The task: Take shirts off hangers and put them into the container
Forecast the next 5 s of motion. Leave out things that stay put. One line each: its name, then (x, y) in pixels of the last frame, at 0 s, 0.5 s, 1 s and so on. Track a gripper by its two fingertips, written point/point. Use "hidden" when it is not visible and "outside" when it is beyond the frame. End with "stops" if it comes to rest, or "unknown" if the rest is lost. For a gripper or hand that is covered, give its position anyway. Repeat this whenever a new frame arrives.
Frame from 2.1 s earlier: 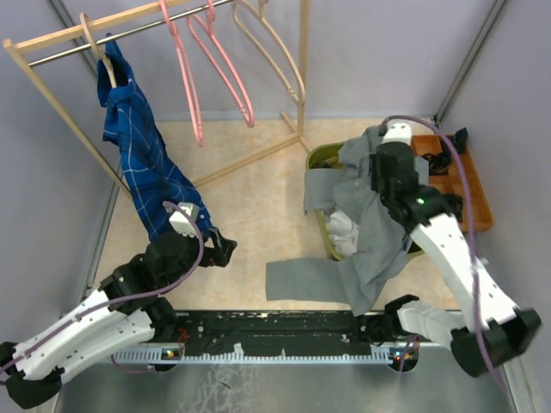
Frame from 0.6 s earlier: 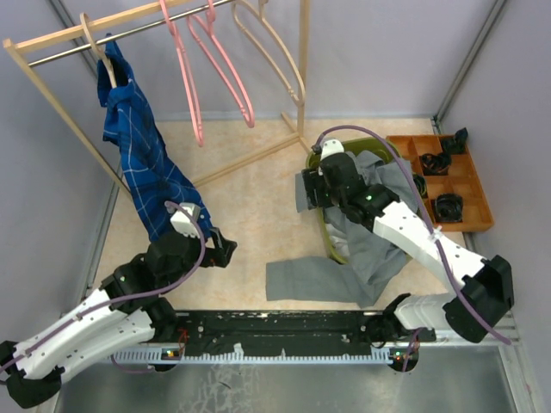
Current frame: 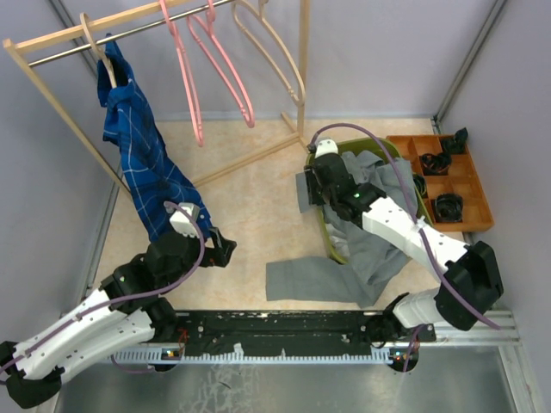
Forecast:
robot's right gripper: (309, 190)/(317, 189) (315, 191)/(318, 191) (310, 195)/(315, 194) (310, 196)/(316, 195) (312, 195)/(314, 195) (317, 187)/(318, 187) (326, 196)/(327, 196) (320, 198)/(337, 191) (295, 247)/(308, 228) (283, 301)/(292, 278) (280, 290)/(295, 276)

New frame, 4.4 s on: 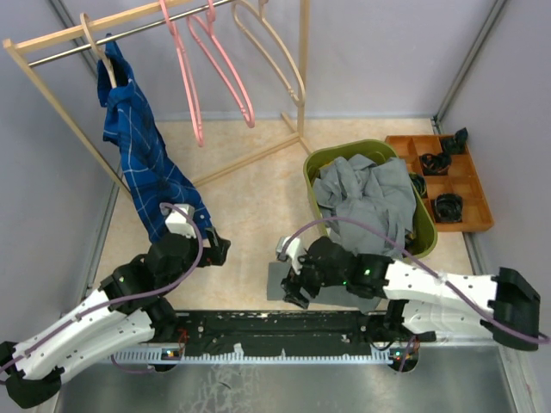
grey shirt: (360, 232) (359, 230) (359, 228) (358, 220) (366, 212) (366, 207) (365, 216) (365, 216) (365, 215) (365, 211) (365, 209)
robot's right gripper: (284, 298)/(292, 275) (281, 292)/(298, 274) (289, 283)/(289, 283) (309, 225)/(309, 225) (366, 171)/(366, 171) (375, 139)/(375, 139) (342, 208)/(342, 208) (342, 174)/(371, 170) (357, 242)/(384, 237) (363, 263)/(369, 263) (353, 221)/(353, 221)

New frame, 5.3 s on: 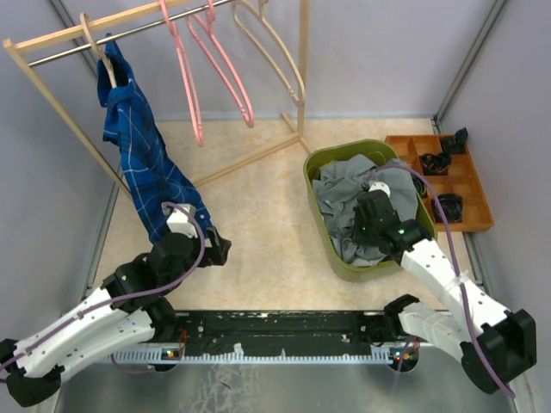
robot's left gripper: (201, 242)/(229, 242) (202, 242)/(229, 242) (204, 241)/(232, 243) (220, 229)/(245, 234) (153, 178)/(182, 176) (121, 166)/(162, 156) (109, 147)/(147, 138) (136, 152)/(138, 152) (135, 139)/(136, 138) (129, 136)/(132, 136) (129, 151)/(136, 149)
robot's right gripper: (354, 234)/(357, 234) (352, 210)/(373, 210) (328, 218)/(345, 216) (309, 218)/(326, 213) (311, 223)/(329, 218) (312, 224)/(330, 221) (312, 227)/(331, 223) (313, 230)/(332, 226) (315, 233)/(334, 231) stops

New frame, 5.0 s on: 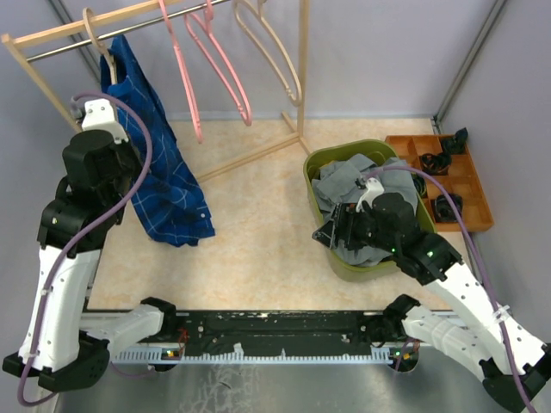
blue plaid shirt: (154, 158) (158, 155) (157, 155) (148, 158) (151, 160) (178, 196) (207, 207) (222, 214) (227, 215) (240, 221) (266, 240)
beige hanger: (113, 73) (121, 69) (116, 65) (98, 73) (106, 84) (167, 148) (211, 180) (249, 189) (267, 196) (282, 207) (301, 212)
robot's left gripper: (132, 151)/(134, 151) (131, 140)/(133, 140) (119, 127)/(121, 127) (105, 139)/(107, 139) (109, 155)/(111, 154) (152, 189)/(153, 189) (201, 226)/(202, 226) (234, 245)/(235, 245) (244, 254)/(245, 255) (245, 257)/(259, 266) (219, 231)/(238, 244)
robot's right gripper: (314, 234)/(333, 233) (314, 237)/(334, 236) (314, 238)/(334, 237) (313, 238)/(333, 238) (312, 238)/(332, 237) (311, 239)/(330, 238) (287, 240)/(306, 237) (249, 217)/(271, 219) (246, 212)/(268, 221) (276, 231)/(277, 231) (311, 234)/(312, 233)

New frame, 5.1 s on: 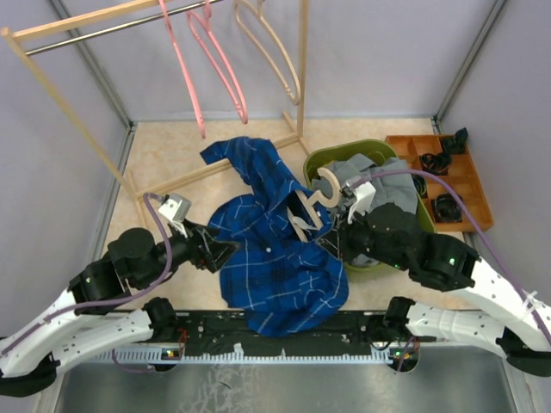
blue plaid shirt: (274, 246) (272, 254) (269, 262) (267, 270) (266, 270) (229, 264) (227, 263) (227, 263) (233, 264) stops
beige hanger: (307, 213) (291, 226) (276, 240) (260, 253) (254, 251) (210, 241) (209, 241) (208, 240) (208, 241) (205, 240) (203, 238)
robot's left gripper: (221, 231)/(240, 244) (246, 237)/(255, 255) (258, 240)/(269, 253) (254, 232)/(267, 243) (253, 235)/(254, 235) (208, 223)/(211, 223) stops
robot's right gripper: (317, 239)/(319, 238) (294, 268)/(295, 267) (279, 269)/(280, 268) (278, 271)/(278, 270) (275, 268)/(284, 258) (286, 256)/(302, 242) (279, 249)/(293, 239) (288, 246)/(289, 245) (310, 225)/(310, 225) (305, 237)/(317, 234) (260, 246)/(279, 235)

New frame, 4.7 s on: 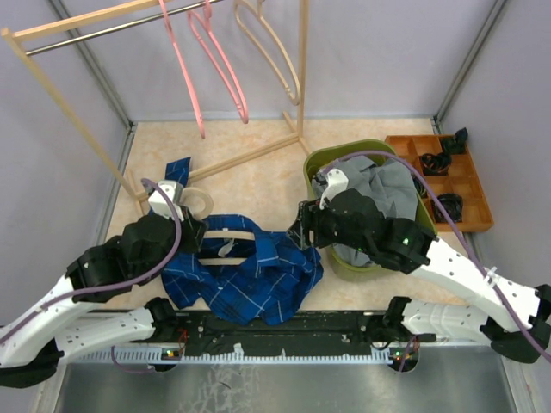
blue plaid shirt: (236, 264) (237, 265) (237, 265) (236, 266) (236, 266) (234, 270) (229, 272) (222, 270) (222, 269) (224, 272) (224, 275)
robot's left gripper: (203, 223)/(207, 223) (208, 224)/(212, 225) (208, 221)/(212, 222) (206, 225)/(210, 226) (206, 226)/(210, 226) (201, 231)/(205, 232) (205, 234)/(208, 235) (183, 224)/(185, 224) (198, 223)/(199, 224) (206, 231)/(207, 232) (205, 231)/(205, 232)
robot's right gripper: (288, 232)/(306, 225) (270, 244)/(282, 238) (276, 245)/(283, 242) (275, 245)/(291, 239) (285, 240)/(285, 240) (295, 233)/(295, 233) (287, 245)/(287, 245) (295, 237)/(302, 235) (280, 218)/(298, 213) (292, 204)/(292, 204) (283, 219)/(288, 218)

